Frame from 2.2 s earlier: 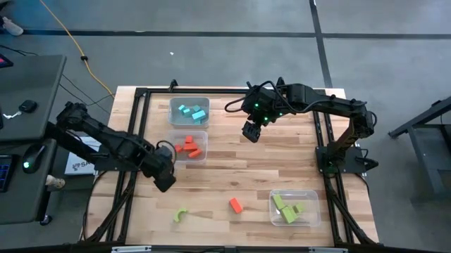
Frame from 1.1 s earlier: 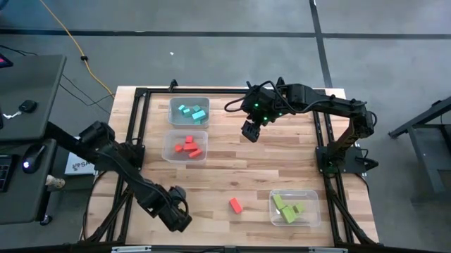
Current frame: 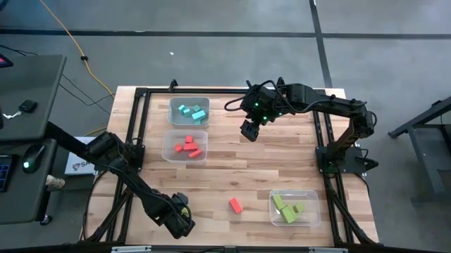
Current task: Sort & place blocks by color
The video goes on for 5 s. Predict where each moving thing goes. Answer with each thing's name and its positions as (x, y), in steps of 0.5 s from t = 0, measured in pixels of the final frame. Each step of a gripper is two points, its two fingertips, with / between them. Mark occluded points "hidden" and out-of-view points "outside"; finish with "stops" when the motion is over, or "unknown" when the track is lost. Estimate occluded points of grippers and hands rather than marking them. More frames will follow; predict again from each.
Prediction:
green arch block: (180, 214) (181, 214) (184, 210) (196, 191) (207, 165) (214, 141) (216, 132) (216, 130) hidden hidden hidden
robot's left gripper: (174, 217)/(181, 222) (175, 218)/(179, 221) (178, 218)/(180, 220) (194, 197)/(195, 200) (204, 167)/(205, 170) (209, 143)/(210, 146) (214, 130)/(214, 134) (215, 128)/(215, 132) (216, 126)/(216, 129) (216, 125)/(216, 128) (216, 122)/(217, 132)
robot's right gripper: (241, 128)/(246, 119) (241, 128)/(246, 119) (241, 128)/(246, 119) (240, 132)/(244, 123) (233, 134)/(238, 126) (228, 128)/(234, 122) (221, 132)/(229, 127) (217, 129)/(224, 126) (218, 129)/(224, 127) (219, 128)/(223, 127) (223, 130)/(227, 128)

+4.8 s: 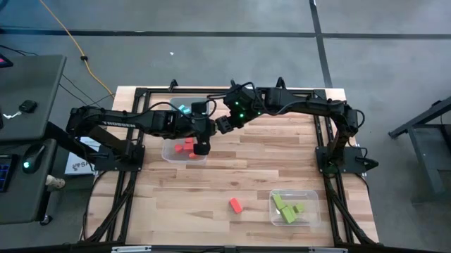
robot's left gripper: (216, 124)/(216, 130) (216, 122)/(216, 133) (212, 119)/(214, 130) (209, 120)/(212, 130) (209, 121)/(212, 131) (209, 123)/(213, 133) (209, 124)/(213, 133) (209, 124)/(213, 134) (209, 123)/(213, 134) (213, 133)/(218, 144) (227, 148)/(227, 163)
robot's right gripper: (219, 129)/(223, 127) (230, 138)/(234, 135) (254, 149)/(258, 145) (274, 170)/(277, 165) (289, 190)/(293, 185) (291, 202)/(295, 199) (289, 202)/(293, 199) (289, 203)/(295, 199) (289, 204)/(296, 199) (286, 204)/(294, 199) (285, 191)/(293, 186)

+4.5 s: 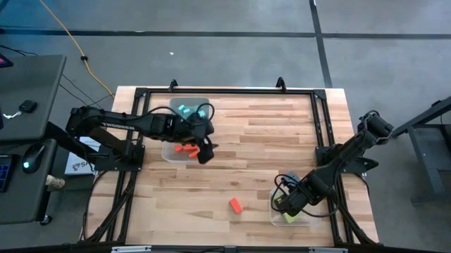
robot's left gripper: (213, 133)/(218, 144) (227, 148)/(227, 163) (227, 160)/(226, 175) (192, 154)/(193, 167) (176, 139)/(178, 152) (176, 134)/(178, 147) stops
robot's right gripper: (286, 204)/(294, 199) (285, 191)/(293, 186) (281, 180)/(288, 175) (254, 181)/(262, 176) (237, 194)/(246, 188) (235, 207)/(244, 202) (232, 209)/(241, 204) (231, 210)/(240, 205) (231, 207)/(240, 201) (234, 210)/(243, 205) (236, 211)/(242, 207)

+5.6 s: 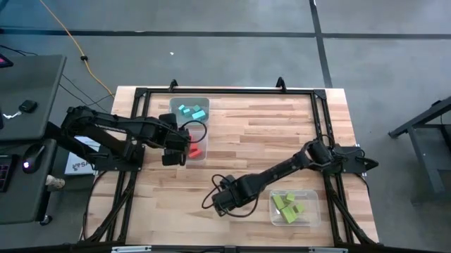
robot's left gripper: (177, 133)/(178, 146) (180, 126)/(181, 139) (190, 132)/(191, 143) (203, 136)/(205, 144) (205, 135)/(209, 141) (206, 135)/(210, 140) (207, 135)/(209, 138) (209, 135)/(210, 137) (206, 135)/(207, 137) (187, 135)/(189, 138) (177, 136)/(179, 138)
robot's right gripper: (230, 203)/(235, 201) (225, 176)/(230, 173) (232, 157)/(236, 153) (229, 148)/(230, 143) (220, 144)/(221, 138) (214, 142)/(215, 137) (214, 139)/(216, 134) (214, 140)/(216, 134) (213, 143)/(218, 131) (215, 142)/(220, 129) (215, 139)/(220, 127)

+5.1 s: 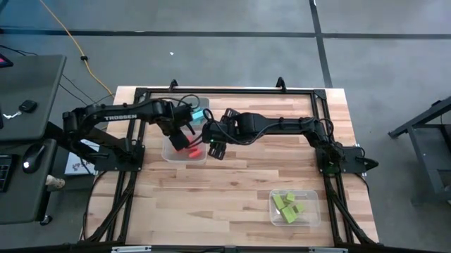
robot's left gripper: (176, 135)/(178, 138) (171, 134)/(173, 137) (172, 135)/(175, 139) (171, 136)/(175, 141) (175, 128)/(178, 134) (158, 120)/(159, 126) (166, 126)/(166, 133) (178, 138)/(177, 144) (180, 140)/(179, 146) stops
robot's right gripper: (214, 139)/(220, 126) (214, 139)/(219, 126) (214, 139)/(219, 126) (214, 139)/(219, 126) (213, 141)/(219, 129) (203, 128)/(212, 117) (202, 125)/(211, 115) (205, 122)/(213, 114) (244, 95)/(252, 84) (297, 92)/(309, 80) (301, 104)/(312, 95)

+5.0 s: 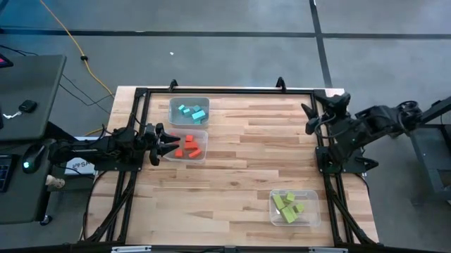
robot's right gripper: (301, 104)/(312, 95) (299, 115)/(308, 110) (281, 144)/(283, 134) (282, 156)/(281, 143) (287, 162)/(284, 150) stops

